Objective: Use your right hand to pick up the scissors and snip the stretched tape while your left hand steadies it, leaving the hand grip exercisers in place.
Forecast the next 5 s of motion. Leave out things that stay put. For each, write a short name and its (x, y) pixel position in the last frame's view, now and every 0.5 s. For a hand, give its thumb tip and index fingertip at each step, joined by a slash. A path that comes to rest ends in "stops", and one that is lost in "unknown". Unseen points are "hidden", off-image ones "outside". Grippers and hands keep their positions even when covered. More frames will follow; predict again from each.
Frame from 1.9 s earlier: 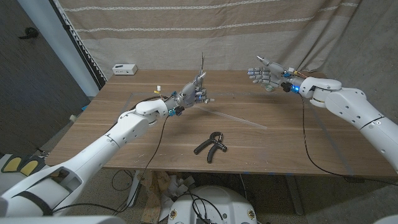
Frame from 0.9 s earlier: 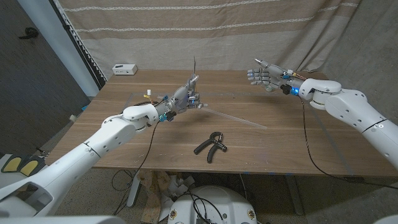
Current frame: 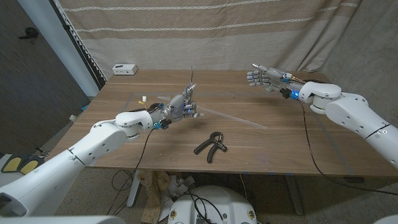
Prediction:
scissors with grey and yellow handles: (191, 87) (189, 89) (188, 92) (187, 96) (185, 99) stops
left robot hand: (195, 84)/(188, 103) (194, 86)/(185, 106) (194, 90)/(184, 109) (193, 94)/(182, 112) (192, 97)/(180, 114) (191, 101)/(178, 117) stops
right robot hand: (252, 64)/(247, 73) (251, 69)/(246, 73) (252, 76)/(248, 76) (252, 83)/(249, 78) (250, 89)/(248, 77) (248, 95)/(248, 77) (250, 100)/(248, 81) (252, 106)/(249, 86) (256, 112)/(252, 91) (258, 114)/(255, 93) (260, 117)/(258, 95)

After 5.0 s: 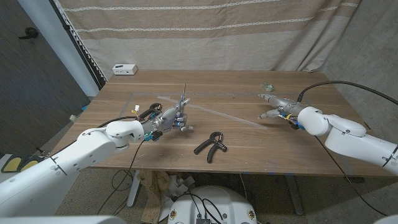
right robot hand: (260, 117)/(258, 95) (259, 118)/(260, 96) (259, 119)/(259, 97) (259, 121)/(259, 100) (259, 124)/(260, 102) (258, 125)/(260, 103) (257, 125)/(259, 104) (256, 125)/(255, 108) (255, 124)/(251, 113) (253, 122)/(251, 118) (252, 123)/(251, 119)

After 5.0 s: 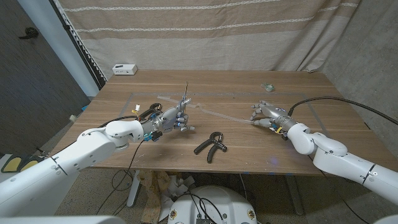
scissors with grey and yellow handles: (185, 101) (185, 101) (185, 101) (185, 100) (184, 99) (184, 99) (186, 99) (189, 99) (193, 100) (194, 101) (196, 101)
left robot hand: (190, 100)/(179, 116) (191, 100)/(179, 116) (191, 99)/(180, 116) (190, 98)/(179, 115) (190, 97)/(178, 115) (190, 97)/(178, 114) (191, 96)/(180, 114) (194, 97)/(183, 115) (197, 98)/(186, 116) (198, 98)/(187, 116) (199, 98)/(189, 117)
right robot hand: (252, 123)/(251, 119) (252, 121)/(253, 119) (253, 119)/(254, 116) (252, 115)/(254, 112) (248, 111)/(250, 109) (243, 106)/(244, 105) (237, 99)/(239, 98) (232, 91)/(234, 90) (227, 83)/(229, 82) (223, 79)/(225, 77) (218, 75)/(221, 73)

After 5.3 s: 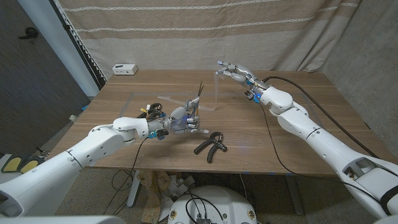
left robot hand: (199, 98)/(190, 118) (199, 97)/(191, 118) (198, 95)/(192, 116) (197, 93)/(193, 115) (195, 93)/(194, 116) (195, 93)/(195, 116) stops

